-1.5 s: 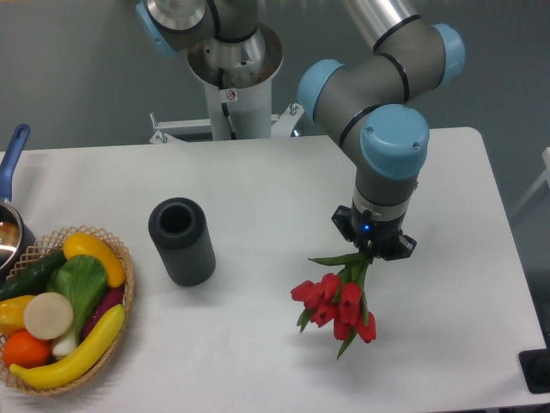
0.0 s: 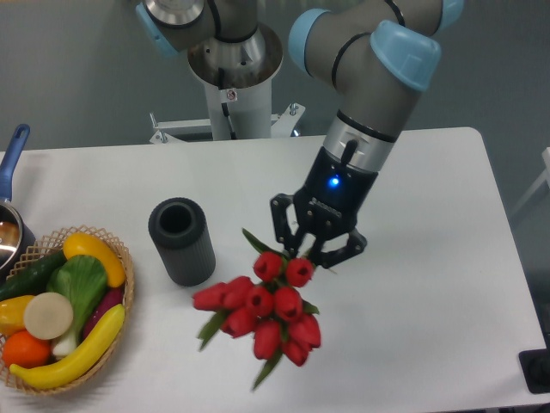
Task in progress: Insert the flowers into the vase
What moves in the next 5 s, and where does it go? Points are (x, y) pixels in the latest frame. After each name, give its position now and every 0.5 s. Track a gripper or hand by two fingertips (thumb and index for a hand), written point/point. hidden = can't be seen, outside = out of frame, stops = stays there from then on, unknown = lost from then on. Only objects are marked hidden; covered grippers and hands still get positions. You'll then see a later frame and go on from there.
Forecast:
red tulip bouquet: (262, 306) (212, 243) (162, 180) (133, 145) (130, 148) (135, 164) (141, 182) (145, 199) (153, 231) (159, 225) (161, 224)
gripper: (293, 278)/(293, 278) (238, 254)/(238, 254) (181, 208)/(181, 208) (143, 159)/(143, 159) (145, 173)/(145, 173) (150, 183)/(150, 183) (158, 199)/(158, 199) (164, 213)/(160, 207) (183, 232)/(159, 202) (192, 231)/(158, 189) (221, 206)/(180, 167)

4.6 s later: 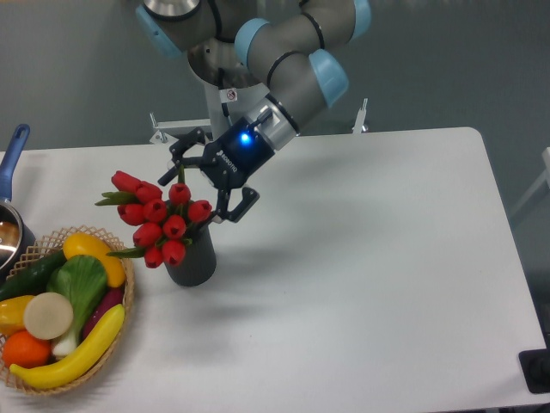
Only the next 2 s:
red tulip bouquet: (161, 224) (161, 224) (160, 238) (155, 283) (150, 320)
dark gray cylindrical vase: (182, 242) (182, 242) (181, 249) (176, 287) (172, 318)
human hand: outside (150, 278)/(217, 268) (158, 277)/(216, 258) (158, 313)/(208, 288) (159, 343)/(205, 313)
gripper: (194, 229)/(160, 187) (225, 195)/(181, 156) (327, 174)/(268, 148) (468, 211)/(400, 197) (473, 251)/(414, 236)

